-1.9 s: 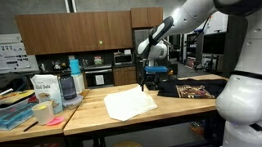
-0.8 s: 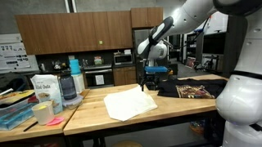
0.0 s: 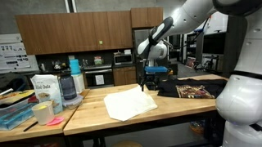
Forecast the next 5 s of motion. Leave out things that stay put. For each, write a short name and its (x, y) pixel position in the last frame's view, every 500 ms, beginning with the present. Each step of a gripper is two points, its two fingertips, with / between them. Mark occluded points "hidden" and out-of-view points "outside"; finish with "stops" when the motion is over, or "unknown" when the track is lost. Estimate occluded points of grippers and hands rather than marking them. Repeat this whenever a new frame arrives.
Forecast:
gripper: (154, 91)/(143, 92) (154, 90)/(143, 90) (154, 88)/(142, 88) (154, 85)/(144, 85) (153, 85)/(143, 84) (151, 86)/(141, 85) (149, 87)/(140, 87) (147, 88)/(138, 88) (146, 88)/(138, 89) stops

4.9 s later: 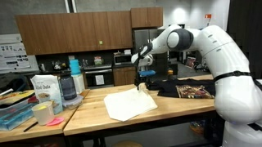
cream cloth bag: (129, 103) (129, 103) (129, 103) (129, 103) (131, 102) (139, 98) (140, 96) (131, 99) (124, 102) (130, 99) (146, 92)
gripper: (147, 89)/(138, 90) (146, 90)/(138, 91) (144, 92)/(140, 92) (142, 92)/(141, 92) (144, 90)/(143, 90) (152, 82)/(151, 82) (147, 77)/(146, 76) (131, 79)/(130, 79) (125, 82)/(124, 83) (135, 79)/(133, 79) (151, 73)/(150, 73)

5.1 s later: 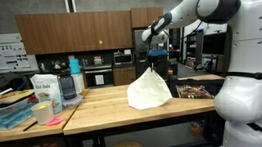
cream cloth bag: (149, 91) (156, 88) (151, 88) (146, 89) (142, 90) (141, 90) (141, 91) (141, 93) stops
gripper: (153, 72)/(152, 72) (159, 70)/(158, 70) (149, 72)/(148, 73) (141, 79)/(140, 79) (137, 77)/(136, 77) (138, 78)/(136, 79) (139, 77)/(133, 78) (136, 75)/(127, 76) (138, 79)/(129, 80) (140, 82)/(130, 85) (146, 83)/(137, 88)

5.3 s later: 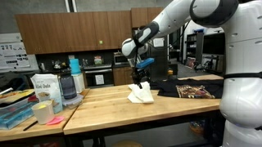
gripper: (149, 84)/(142, 89) (152, 86)/(147, 91) (150, 89)/(148, 94) (150, 91)/(150, 94) (150, 93)/(151, 94) (146, 94)/(148, 94) (144, 94)/(144, 95) (142, 91)/(140, 94) (138, 88)/(135, 91) (138, 88)/(135, 92) (145, 94)/(142, 99)

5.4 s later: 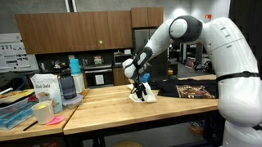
gripper: (146, 96)/(143, 101) (145, 95)/(143, 102) (143, 92)/(140, 100) (145, 92)/(141, 100) (144, 93)/(140, 101) (144, 93)/(140, 101) (143, 94)/(139, 101) (143, 95)/(139, 102) stops

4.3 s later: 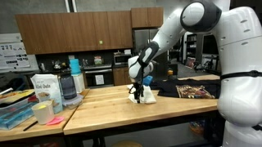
cream cloth bag: (142, 94) (142, 94) (142, 94) (141, 94) (135, 96) (127, 98) (123, 96) (120, 88) (119, 82) (123, 75) (132, 74)
gripper: (142, 97)/(139, 103) (142, 98)/(139, 104) (141, 99)/(139, 103) (141, 100)/(140, 101) (135, 102)/(135, 103) (125, 105)/(125, 106) (121, 98)/(120, 99) (119, 85)/(119, 85) (118, 76)/(118, 77) (123, 65)/(123, 65) (133, 66)/(133, 66)

